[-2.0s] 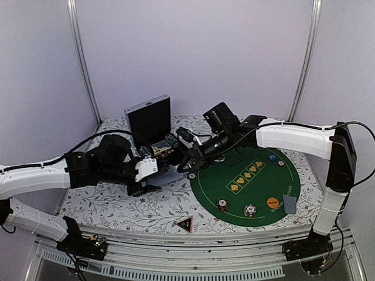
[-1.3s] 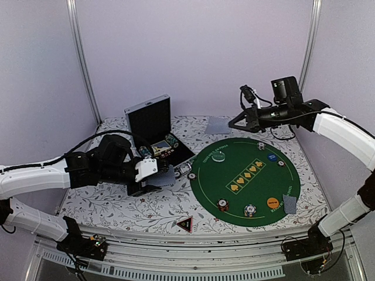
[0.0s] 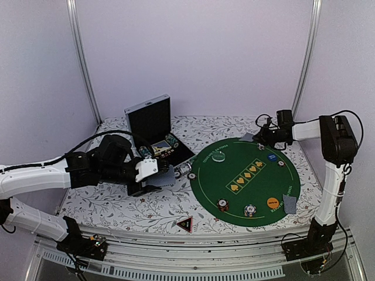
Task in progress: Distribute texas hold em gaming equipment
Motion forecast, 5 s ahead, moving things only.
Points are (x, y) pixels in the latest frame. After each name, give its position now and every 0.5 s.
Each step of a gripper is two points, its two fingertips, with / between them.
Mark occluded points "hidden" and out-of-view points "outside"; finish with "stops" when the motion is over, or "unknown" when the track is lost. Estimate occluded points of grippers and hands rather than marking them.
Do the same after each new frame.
blue-backed playing card: (248, 138) (248, 142) (248, 146) hidden hidden hidden hidden hidden hidden (248, 146) (248, 146)
blue-backed playing card: hidden hidden hidden hidden hidden (161, 175) (162, 175) (163, 174) (168, 168) (177, 152) (222, 152)
robot's right gripper: (254, 137)/(254, 138) (253, 137)/(257, 141) (244, 123)/(252, 126) (173, 153)/(180, 149) (163, 171)/(171, 166) (166, 173)/(176, 168) (167, 172)/(173, 168) (172, 171)/(176, 169) (177, 168)/(178, 168) (184, 156)/(184, 156) (237, 126)/(238, 126)

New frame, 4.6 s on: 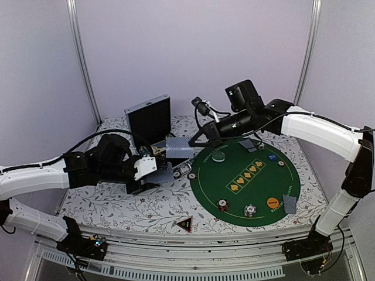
blue-backed playing card: (179, 148) (238, 154) (284, 164) (289, 188) (292, 191) (290, 197) (290, 203) stops
robot's right gripper: (190, 144)/(191, 144) (250, 143)/(251, 143) (291, 164)/(291, 164) (294, 188)/(294, 189) (298, 189)/(299, 189) (296, 194)/(298, 196) (293, 192)/(300, 202) (274, 148)/(284, 157) (174, 148)/(183, 143) (162, 174)/(171, 165) (165, 174)/(174, 167)

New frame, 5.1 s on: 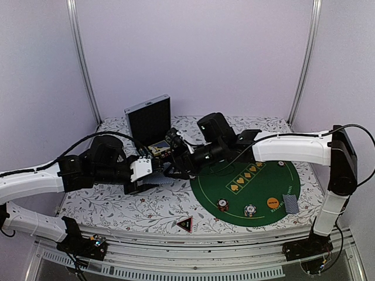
blue-backed playing card: (159, 174) (162, 172) (165, 171) (170, 164) (209, 108) (246, 127) (247, 134) (247, 140) (247, 143) stops
robot's right gripper: (166, 174)/(174, 167) (170, 171)/(174, 167) (174, 169)/(175, 168) (179, 162)/(179, 161) (220, 109)/(221, 109) (250, 130)/(251, 130) (251, 134)/(251, 135) (250, 143)/(250, 143) (249, 144)/(251, 147) (250, 133)/(256, 141) (211, 112)/(231, 109)

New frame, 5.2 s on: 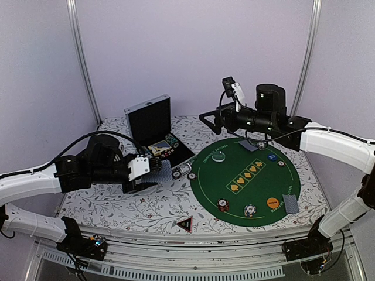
blue-backed spades playing card: hidden hidden (157, 171) (157, 170) (158, 169) (158, 168) (159, 167) (159, 166) (172, 153) (196, 129) hidden
robot's right gripper: (201, 117)/(217, 110) (170, 162)/(181, 148) (158, 166)/(170, 154) (160, 168)/(171, 156) (162, 165)/(169, 158) (164, 165)/(169, 159) (166, 165)/(171, 159) (168, 162)/(168, 161) (172, 151)/(173, 151) (203, 126)/(204, 126) (224, 143)/(224, 143)

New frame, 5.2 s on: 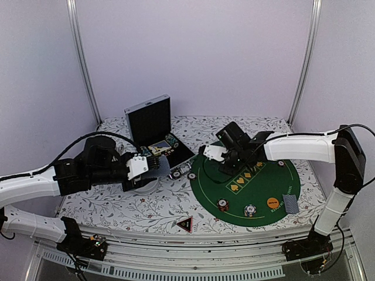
robot's right gripper: (222, 164)/(222, 163) (228, 187)/(228, 186) (231, 193)/(231, 192) (233, 194)/(233, 193) (234, 195)/(234, 194) (235, 196)/(234, 195) (233, 195)/(233, 194) (236, 202)/(231, 188) (206, 144)/(218, 115) (166, 162)/(177, 150) (157, 165)/(168, 156)

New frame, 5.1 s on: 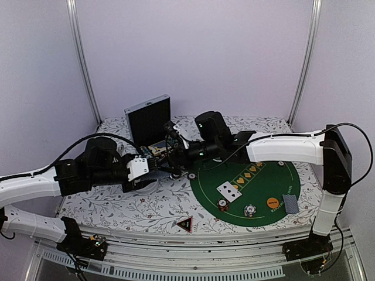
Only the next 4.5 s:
blue-backed playing card: (156, 168) (159, 168) (163, 168) (171, 162) (212, 125) hidden hidden hidden hidden (236, 184)
robot's right gripper: (158, 166)/(169, 157) (162, 167)/(170, 160) (167, 166)/(171, 162) (173, 163)/(173, 163) (212, 128)/(212, 127) (238, 159)/(238, 159) (242, 182)/(242, 181) (242, 187)/(242, 186) (241, 188)/(241, 187) (243, 190)/(242, 185)

